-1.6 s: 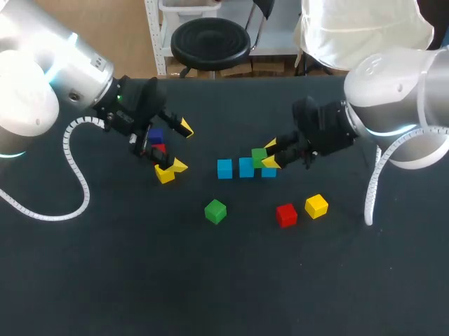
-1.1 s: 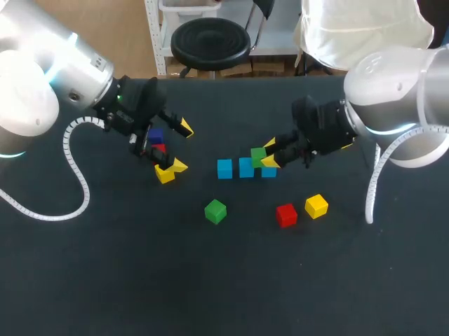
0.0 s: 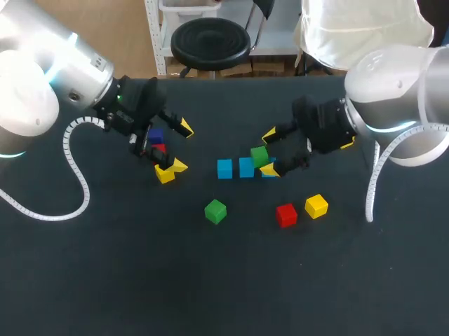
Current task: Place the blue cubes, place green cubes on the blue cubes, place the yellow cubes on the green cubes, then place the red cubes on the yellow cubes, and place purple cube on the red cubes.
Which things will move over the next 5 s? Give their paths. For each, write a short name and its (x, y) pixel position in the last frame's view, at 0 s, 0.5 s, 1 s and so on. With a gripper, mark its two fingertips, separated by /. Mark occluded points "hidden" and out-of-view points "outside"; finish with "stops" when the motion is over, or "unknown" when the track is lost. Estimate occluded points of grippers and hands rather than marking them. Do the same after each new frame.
robot's right gripper: (263, 170)/(265, 142) (269, 167)/(267, 136) (264, 161)/(260, 139) (261, 157)/(259, 147) (262, 159)/(260, 149) (263, 162)/(262, 152) (262, 161)/(261, 151) (261, 161)/(260, 151) (261, 162)/(260, 151) (262, 169)/(259, 140) (279, 169)/(277, 138)

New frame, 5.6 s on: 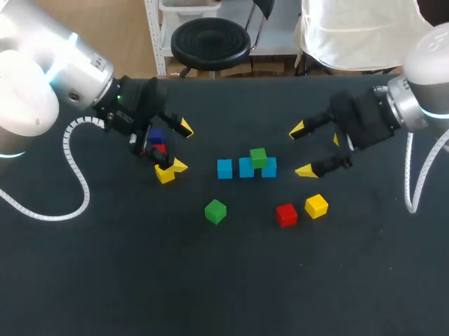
robot's left gripper: (190, 136)/(185, 167) (190, 136)/(185, 167) (190, 136)/(185, 167) (199, 153)/(183, 187) (203, 174)/(176, 206) (205, 173)/(177, 205) (211, 186)/(180, 217) (213, 192)/(182, 222) (221, 187)/(191, 216) (225, 190)/(196, 217) (215, 202)/(206, 211)

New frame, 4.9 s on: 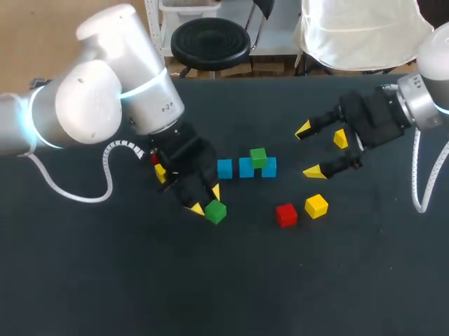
green cube: (215, 211) (217, 213) (207, 212) (198, 213) (195, 214) (195, 214) (195, 214) (195, 214) (196, 213) (200, 206) (206, 190)
robot's left gripper: (217, 200)/(204, 212) (216, 203)/(207, 211) (204, 204)/(198, 213) (189, 206)/(187, 217) (193, 197)/(188, 231) (197, 190)/(188, 225) (196, 190)/(188, 224) (194, 196)/(189, 220) (195, 201)/(190, 219) (196, 200)/(193, 212) (201, 179)/(197, 191)

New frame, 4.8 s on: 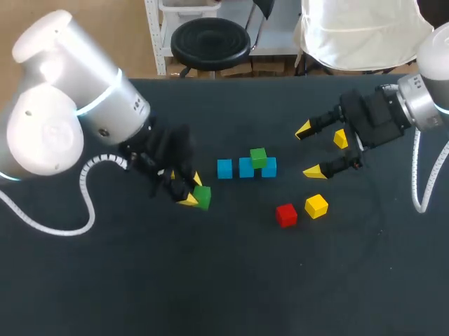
green cube: (201, 197) (212, 179) (213, 176) (213, 175) (226, 168) (237, 163) (241, 163) (240, 162) (239, 161) stops
robot's left gripper: (199, 191)/(195, 202) (210, 170)/(207, 181) (211, 169)/(208, 180) (211, 169)/(208, 180) (223, 165)/(223, 176) (230, 157)/(231, 168) (236, 159)/(237, 169) (232, 159)/(234, 168) (232, 155)/(234, 165) stops

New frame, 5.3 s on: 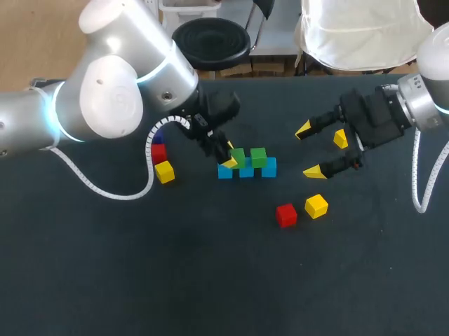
robot's left gripper: (231, 155)/(233, 164) (231, 153)/(232, 163) (231, 154)/(232, 163) (229, 151)/(232, 169) (227, 143)/(232, 170) (219, 143)/(220, 173) (210, 141)/(206, 170) (205, 137)/(199, 166) (195, 133)/(190, 162) stops
robot's right gripper: (305, 172)/(298, 138) (305, 172)/(298, 138) (305, 172)/(298, 138) (305, 172)/(298, 138) (305, 172)/(298, 138) (305, 172)/(298, 138) (305, 172)/(298, 138) (305, 172)/(298, 138) (305, 172)/(298, 138) (310, 177)/(302, 143) (340, 204)/(316, 170)

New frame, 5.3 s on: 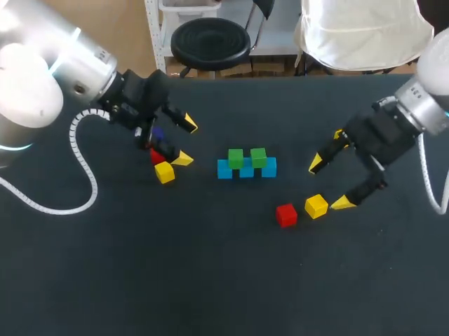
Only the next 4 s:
yellow cube: (316, 207) (316, 207) (316, 206) (308, 192) (299, 175) (284, 157) (261, 144) (255, 140) (252, 144)
robot's right gripper: (332, 206)/(312, 173) (328, 218)/(309, 184) (322, 211)/(304, 182) (313, 202)/(306, 191) (307, 183)/(302, 171) (289, 163)/(285, 150) (262, 147)/(259, 135) (258, 144)/(254, 133) (254, 150)/(252, 139)

